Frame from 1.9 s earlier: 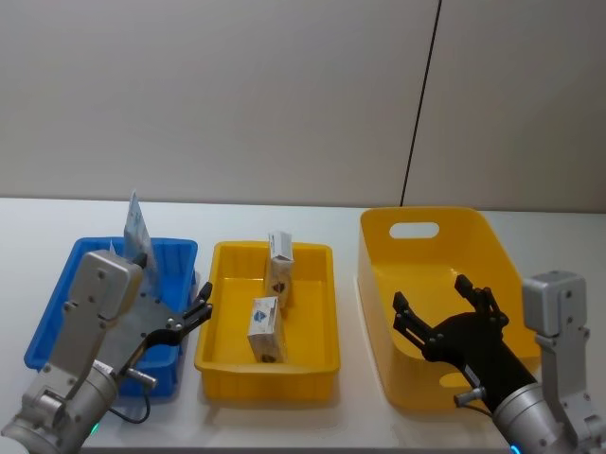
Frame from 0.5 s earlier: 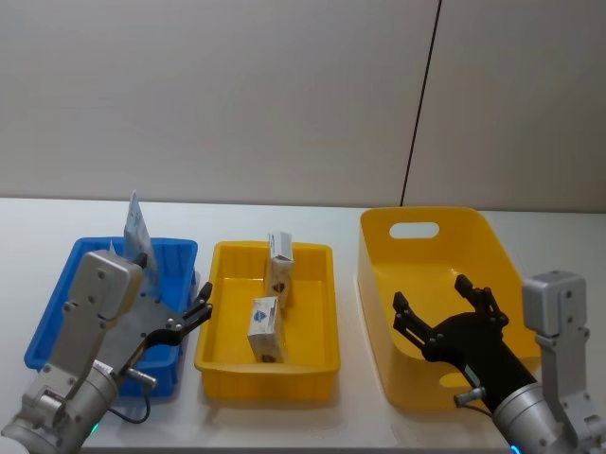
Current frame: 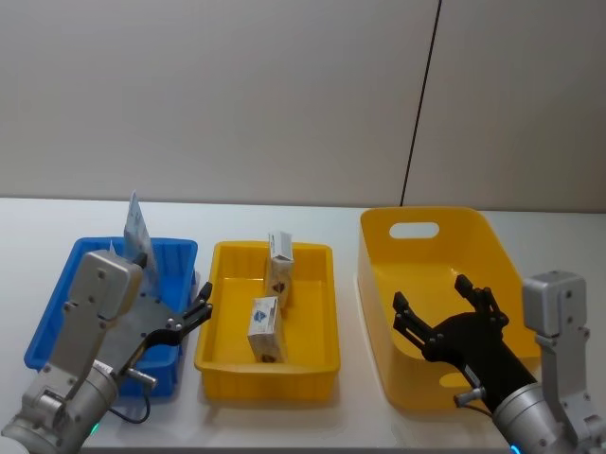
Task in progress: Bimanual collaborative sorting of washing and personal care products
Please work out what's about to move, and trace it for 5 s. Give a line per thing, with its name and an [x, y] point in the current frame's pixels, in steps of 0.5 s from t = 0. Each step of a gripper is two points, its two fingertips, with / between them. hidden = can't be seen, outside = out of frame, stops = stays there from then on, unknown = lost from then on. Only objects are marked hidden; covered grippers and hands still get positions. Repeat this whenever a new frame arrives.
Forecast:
robot's right gripper: [397, 296]/[458, 278] [397, 296]/[458, 277] [386, 289]/[446, 271] [357, 281]/[415, 264] [326, 280]/[384, 266] [307, 289]/[365, 277] [288, 298]/[345, 282] [275, 308]/[329, 286] [263, 309]/[314, 282] [250, 299]/[301, 273] [239, 303]/[292, 280]

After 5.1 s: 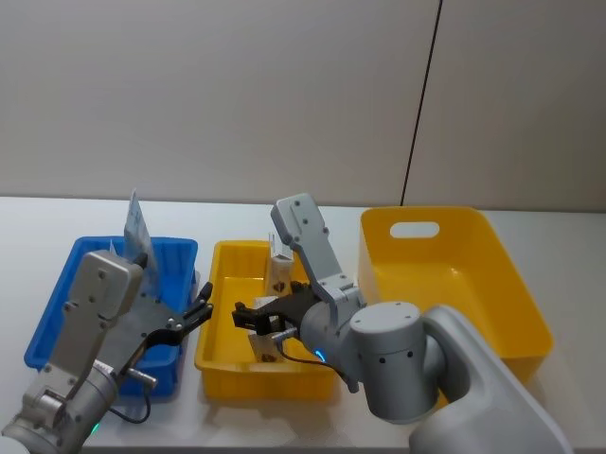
white carton with blue logo: [267, 330] [267, 330] [266, 329] [263, 329] [269, 314] [287, 279] [340, 256] [410, 247] [455, 290] [430, 325] [430, 325]
robot's right gripper: [237, 307]/[291, 285] [232, 328]/[285, 307] [235, 338]/[281, 320] [252, 336]/[275, 328] [263, 325]/[277, 320] [282, 286]/[296, 281] [332, 251]/[347, 246] [407, 260]/[422, 256] [445, 282]/[474, 277] [438, 285]/[495, 275] [427, 272]/[491, 255]

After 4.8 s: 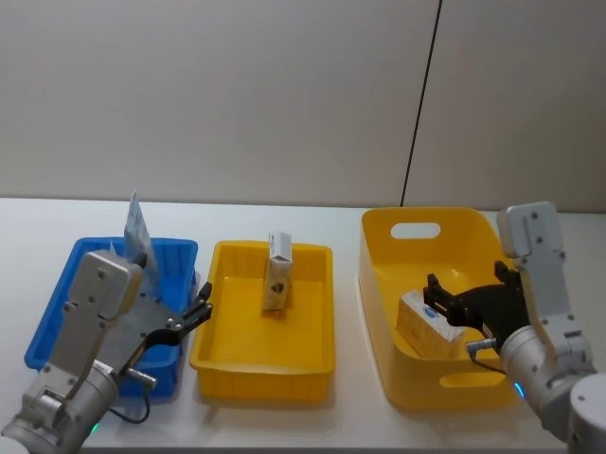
light blue and white tube: [119, 308] [119, 308] [119, 308] [119, 308] [119, 308] [118, 308] [116, 302] [127, 277] [155, 249] [211, 221] [268, 207]
robot's left gripper: [146, 258]/[207, 288] [119, 259]/[183, 284] [96, 268]/[159, 287] [95, 277]/[157, 291] [100, 281]/[142, 289] [108, 283]/[127, 287] [111, 277]/[125, 280] [121, 247]/[135, 251] [146, 221]/[161, 226] [204, 195]/[218, 201] [269, 181]/[281, 188]
robot's right gripper: [431, 276]/[495, 262] [416, 270]/[480, 247] [407, 276]/[472, 249] stops

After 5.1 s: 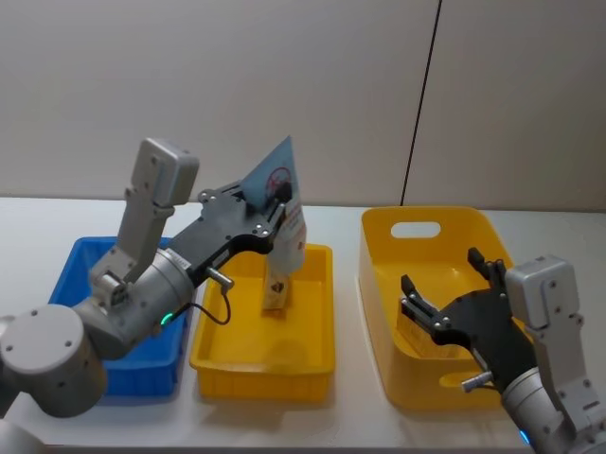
light blue and white tube: [279, 205] [297, 201] [302, 200] [304, 200] [305, 200] [304, 200] [304, 199] [337, 191] [390, 215] [436, 242] [458, 281]
robot's left gripper: [275, 180]/[287, 188] [295, 177]/[307, 186] [300, 176]/[312, 185] [302, 176]/[314, 185] [302, 176]/[315, 185] [302, 176]/[314, 184] [293, 167]/[328, 191] [284, 161]/[336, 199] stops
robot's right gripper: [404, 279]/[469, 251] [386, 276]/[447, 244] [353, 263]/[409, 226] [323, 253]/[374, 213] [302, 247]/[349, 206] [289, 234]/[316, 208] [296, 223]/[306, 213] [331, 211]/[338, 206] [390, 207]/[398, 202] [442, 221]/[477, 208] [461, 235]/[518, 218]

